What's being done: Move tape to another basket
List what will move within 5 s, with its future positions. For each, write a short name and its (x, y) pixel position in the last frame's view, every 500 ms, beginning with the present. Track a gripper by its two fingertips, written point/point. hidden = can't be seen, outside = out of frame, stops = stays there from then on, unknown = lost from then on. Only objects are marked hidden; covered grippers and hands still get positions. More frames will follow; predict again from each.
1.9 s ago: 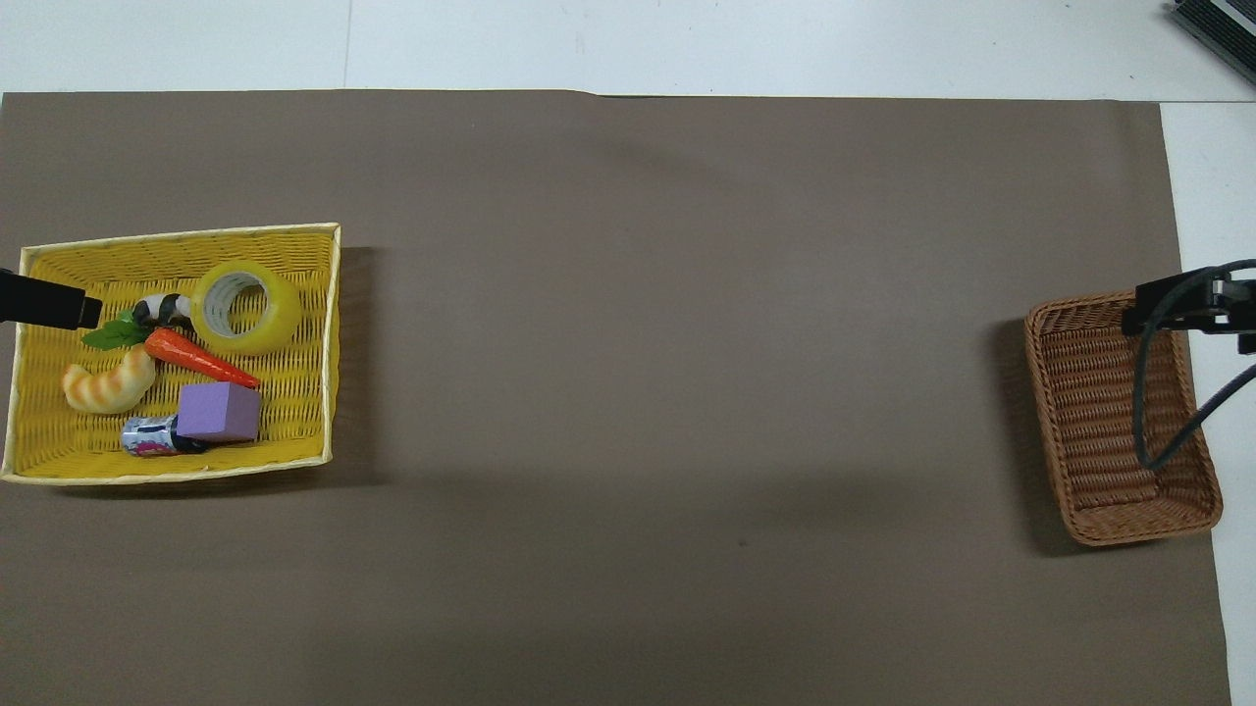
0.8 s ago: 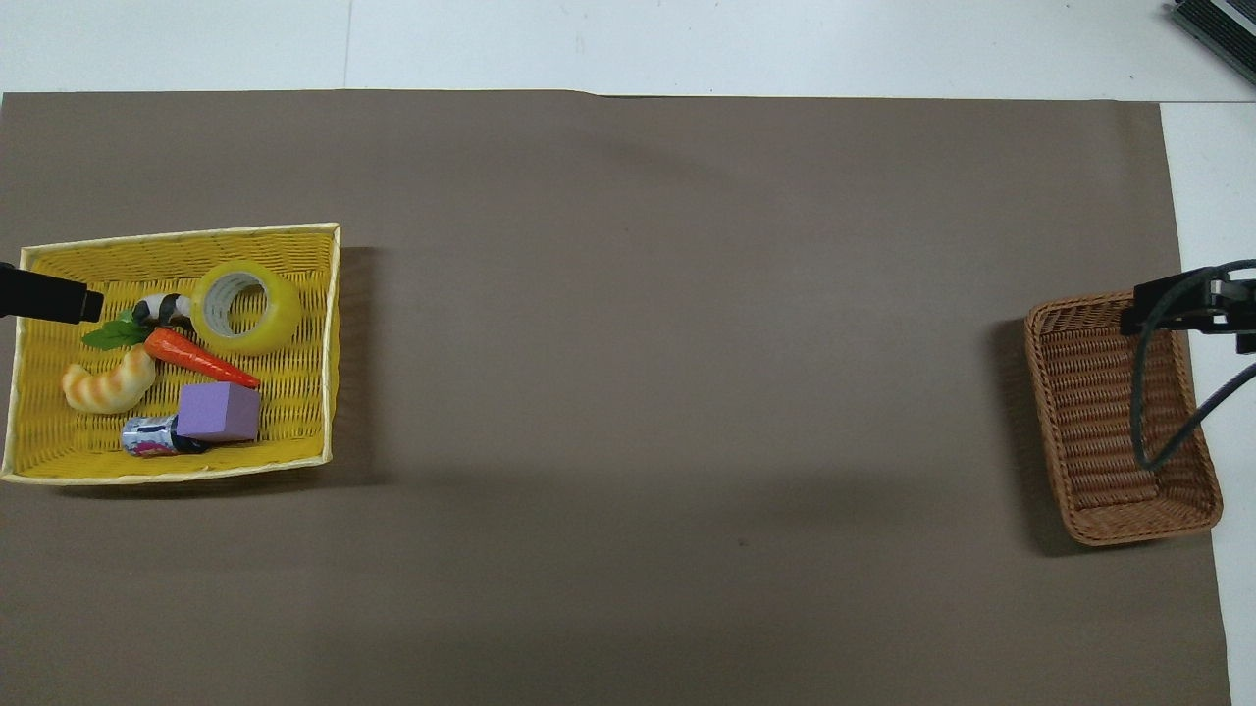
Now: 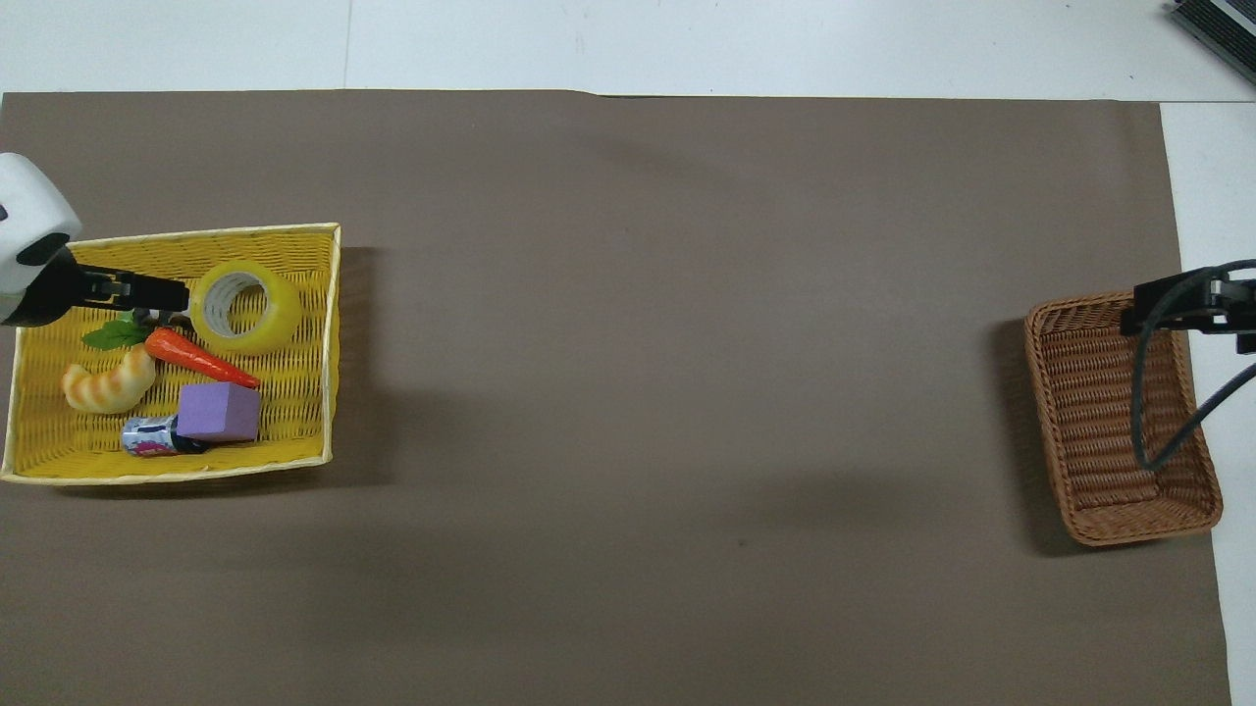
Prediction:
yellow tape roll: (245, 308) (245, 308) (245, 308) (251, 294) (367, 289) (493, 303) (548, 324) (595, 343) (612, 348) (618, 351) (646, 352)
robot's left gripper: (175, 294)/(83, 285) (236, 296)/(160, 291) (234, 299)/(175, 298) (216, 287)/(200, 286) (325, 281)/(306, 281) (458, 302)/(440, 305) (524, 326)/(506, 329) (559, 345)/(541, 348) (580, 352)/(561, 355) (581, 329)/(531, 338) (517, 296)/(433, 305)
robot's right gripper: (1240, 339)/(1130, 322) (1240, 339)/(1130, 322) (1241, 339)/(1131, 323) (1241, 341)/(1131, 324) (1148, 366)/(1043, 363) (999, 388)/(915, 390) (789, 385)/(729, 369) (675, 368)/(619, 342) (646, 361)/(614, 345) (629, 357)/(628, 356) (659, 365)/(659, 365)

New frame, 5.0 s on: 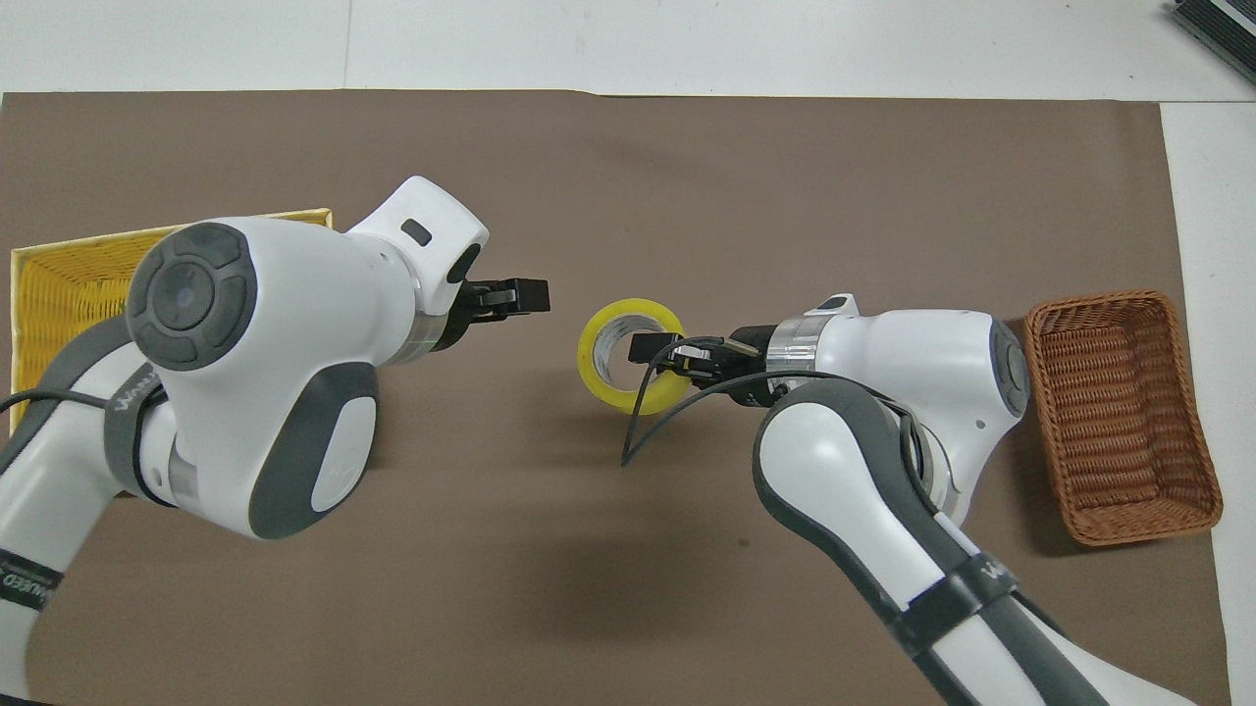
yellow tape roll: (634, 355) (759, 327) (865, 312) (1004, 319) (1102, 351) (1138, 389) (1140, 421) (1139, 445) stops
robot's left gripper: (527, 297)/(444, 308) (338, 255)/(245, 249) (155, 255)/(40, 236) (125, 279)/(5, 259) (127, 291)/(7, 271) stops
robot's right gripper: (652, 366)/(652, 366) (777, 335)/(777, 335) (883, 309)/(883, 309) (1028, 307)/(1028, 307) (1147, 344)/(1147, 344) (1175, 381)/(1175, 381) (1185, 412)/(1173, 414) (1208, 416)/(1140, 431) (1209, 394)/(1122, 411) (1184, 329)/(1092, 345) (1151, 317)/(1049, 317)

